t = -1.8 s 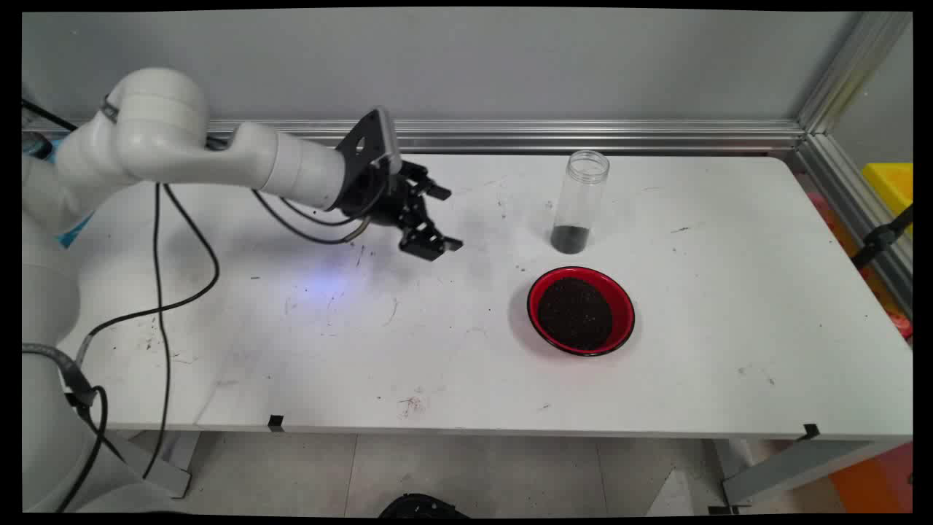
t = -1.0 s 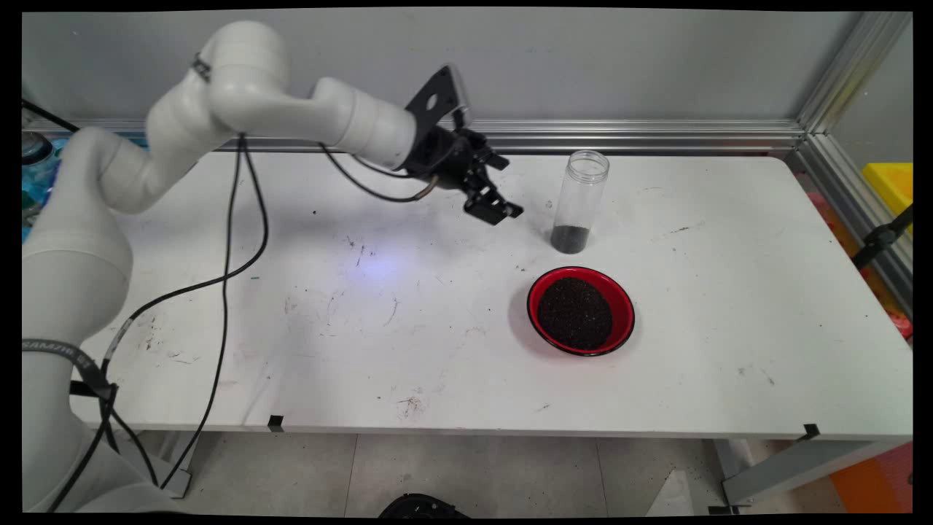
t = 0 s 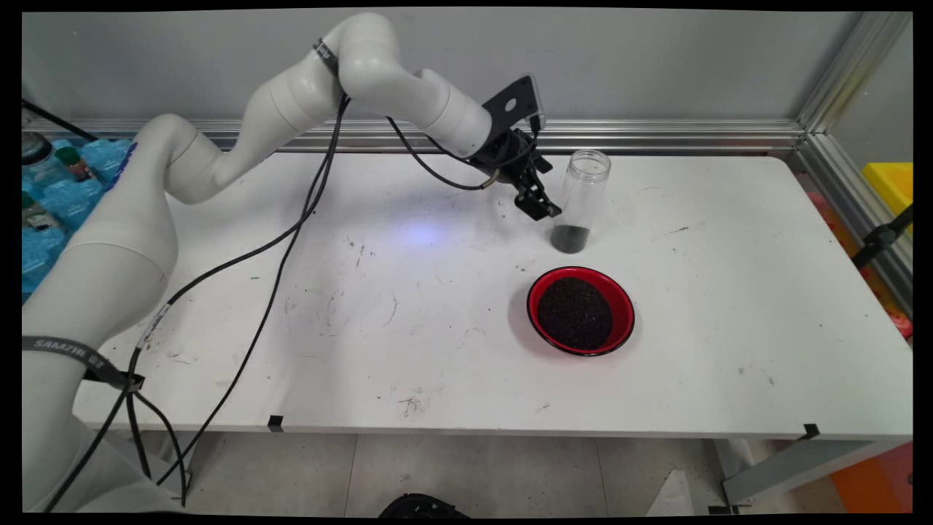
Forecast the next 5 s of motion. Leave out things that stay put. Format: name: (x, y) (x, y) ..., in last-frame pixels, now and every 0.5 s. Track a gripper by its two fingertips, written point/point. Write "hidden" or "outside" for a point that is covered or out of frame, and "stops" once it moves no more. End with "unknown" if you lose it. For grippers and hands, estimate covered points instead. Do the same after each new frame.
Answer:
clear plastic jar: (579, 203) (582, 201) (582, 203) (585, 198) (589, 193) (593, 185) (597, 172) (606, 168) (614, 164) (619, 173) (618, 181)
black two-finger gripper: (561, 211)/(553, 168) (562, 227)/(556, 186) (569, 238)/(564, 200) (575, 233)/(572, 197) (582, 229)/(580, 194) (587, 219)/(587, 184) (593, 196)/(595, 164) (609, 166)/(602, 161) (625, 135)/(608, 158) (635, 135)/(615, 157) (639, 146)/(620, 164)

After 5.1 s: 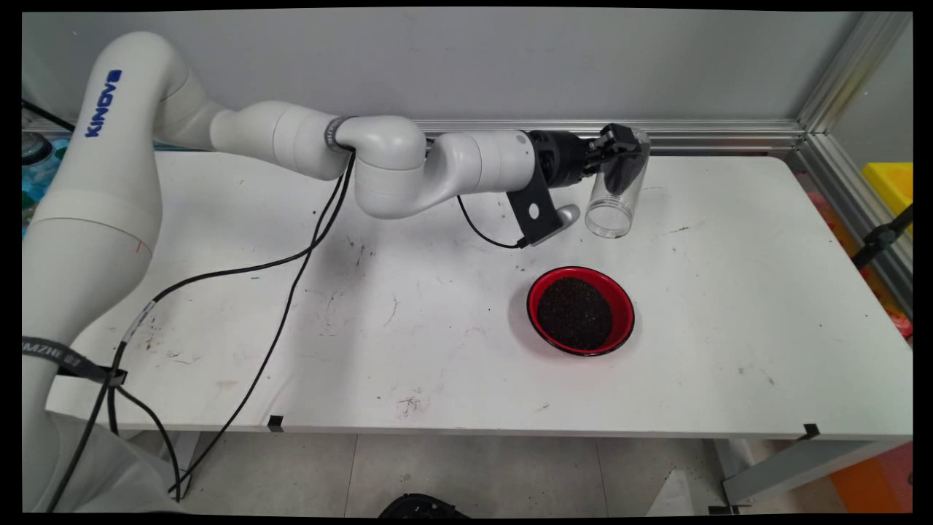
clear plastic jar: (618, 182) (617, 190) (617, 197) (616, 202) (616, 206) (615, 211) (618, 208) (620, 202) (621, 197) stops
black two-finger gripper: (640, 147)/(621, 165) (642, 156)/(624, 170) (644, 164)/(627, 175) (645, 172)/(629, 178) (645, 179)/(630, 181) (646, 187)/(631, 185) (650, 182)/(635, 180) (652, 175)/(637, 174) (653, 170)/(638, 170) stops

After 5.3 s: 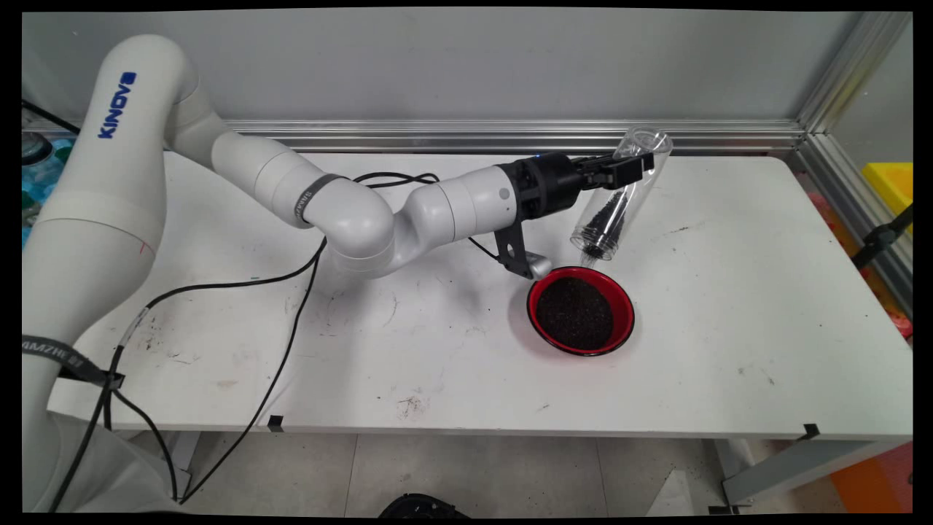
clear plastic jar: (622, 194) (622, 197) (622, 201) (621, 205) (619, 206) (618, 206) (615, 206) (610, 208) (604, 211) (595, 207) (577, 214)
black two-finger gripper: (653, 165)/(639, 166) (654, 172)/(639, 170) (654, 178)/(640, 173) (655, 183)/(640, 176) (654, 183)/(638, 176) (651, 180)/(635, 178) (644, 175)/(627, 181) (637, 173)/(617, 187) (627, 175)/(604, 194) (614, 172)/(586, 199) (594, 177)/(563, 207)

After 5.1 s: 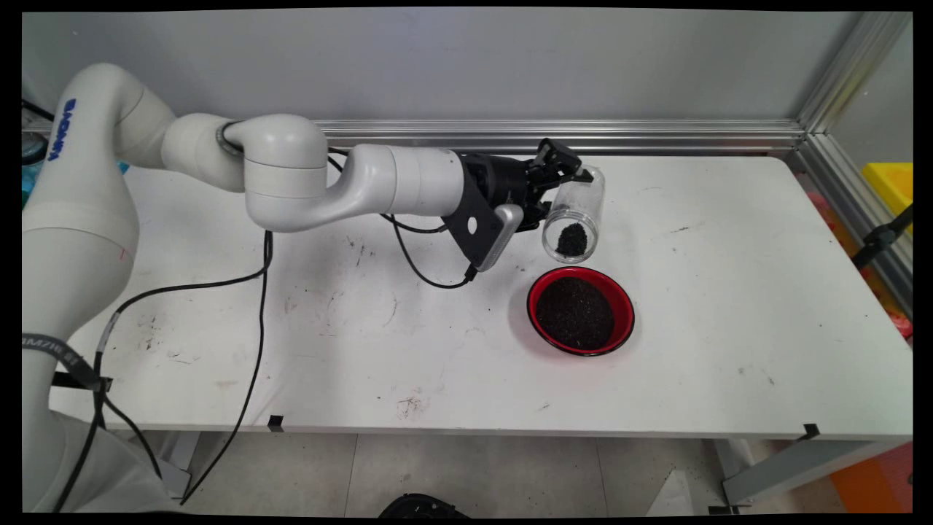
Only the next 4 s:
clear plastic jar: (574, 214) (577, 200) (585, 172) (597, 150) (601, 149) (603, 152) (601, 165) (597, 183) (591, 199)
black two-finger gripper: (592, 178)/(560, 209) (590, 166)/(564, 209) (587, 143)/(576, 195) (595, 133)/(588, 182) (597, 138)/(593, 183) (595, 146)/(597, 188) (592, 162)/(595, 202) (588, 183)/(591, 220) (581, 201)/(586, 235)

